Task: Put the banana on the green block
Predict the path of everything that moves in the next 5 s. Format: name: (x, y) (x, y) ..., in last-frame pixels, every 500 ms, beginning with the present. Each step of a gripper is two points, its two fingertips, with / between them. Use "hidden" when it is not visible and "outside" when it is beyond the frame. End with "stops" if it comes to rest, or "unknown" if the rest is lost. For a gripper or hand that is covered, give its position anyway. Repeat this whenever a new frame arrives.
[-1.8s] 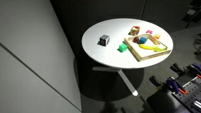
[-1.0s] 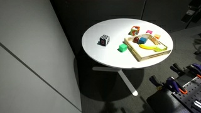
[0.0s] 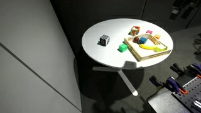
black two-finger gripper: (171, 20)/(183, 18) (168, 23)/(180, 19) (166, 24)/(178, 20) (165, 24)/(177, 21) (164, 25)/(175, 21) (155, 28)/(167, 24) (150, 31)/(160, 27) (148, 33)/(157, 29) (148, 34)/(156, 29) (148, 34)/(156, 29) (148, 36)/(155, 31)

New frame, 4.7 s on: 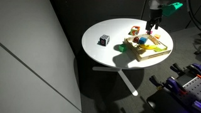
yellow banana: (148, 47) (148, 47) (148, 47) (148, 47) (148, 47) (148, 47) (148, 47) (148, 47) (148, 47) (149, 46) (151, 44)
black two-finger gripper: (149, 34)/(156, 30) (147, 37)/(154, 32) (145, 40)/(151, 35) (141, 44)/(146, 39) (141, 44)/(146, 39) (143, 45)/(149, 40) (144, 46)/(149, 42) (144, 47)/(148, 43) (143, 48)/(146, 44) (143, 48)/(146, 44) (143, 45)/(145, 42)

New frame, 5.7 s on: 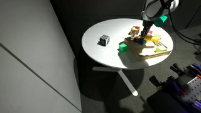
yellow banana: (152, 38) (149, 38) (146, 37) (143, 38) (140, 38) (138, 38) (137, 39) (134, 40) (130, 42) (128, 44) (128, 46)
black two-finger gripper: (142, 39)/(144, 36) (139, 38)/(141, 36) (135, 38)/(138, 35) (132, 38)/(135, 35) (129, 38)/(133, 35) (127, 38)/(130, 36) (126, 39)/(130, 36) (124, 39)/(128, 37) (121, 41)/(124, 39) (119, 43)/(123, 41) (118, 44)/(123, 41)

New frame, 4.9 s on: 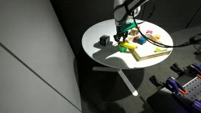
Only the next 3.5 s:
black two-finger gripper: (119, 45)/(123, 42) (117, 44)/(124, 40) (118, 41)/(127, 37) (121, 37)/(129, 34) (127, 34)/(135, 30) (131, 29)/(139, 25) (130, 26)/(139, 22) (130, 26)/(139, 22)

